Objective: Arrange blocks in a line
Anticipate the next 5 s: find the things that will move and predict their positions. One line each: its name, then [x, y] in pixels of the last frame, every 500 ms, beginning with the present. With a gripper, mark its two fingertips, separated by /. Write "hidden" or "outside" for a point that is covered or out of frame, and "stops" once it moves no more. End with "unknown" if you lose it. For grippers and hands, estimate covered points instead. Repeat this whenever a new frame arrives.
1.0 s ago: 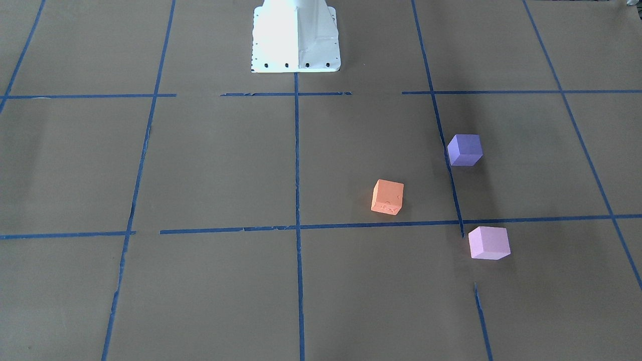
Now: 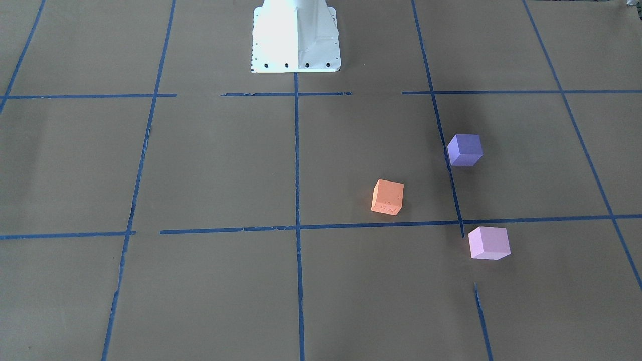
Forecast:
orange block: [387, 197] [387, 197] [387, 197] [387, 197] [387, 197] [401, 198] [419, 199] [438, 200] [457, 200] [476, 200] [481, 200]
robot's left gripper: outside [575, 190]/[535, 176] [442, 202]/[406, 190] [409, 198]/[375, 188] [404, 196]/[370, 188] [399, 196]/[371, 191] [416, 198]/[397, 195] [481, 192]/[460, 191] [492, 195]/[470, 194] [501, 193]/[467, 193] [554, 199]/[516, 200]

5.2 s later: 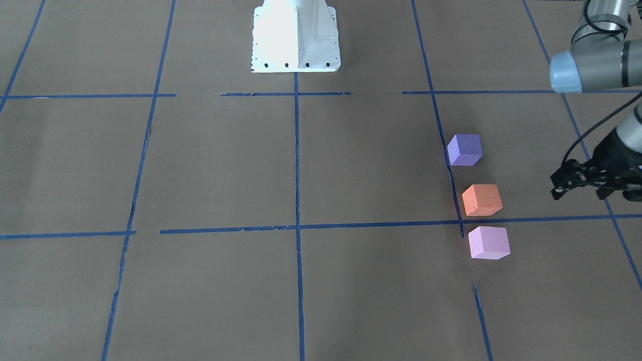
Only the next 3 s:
robot's left gripper: [599, 196]/[556, 196] outside outside outside outside stops

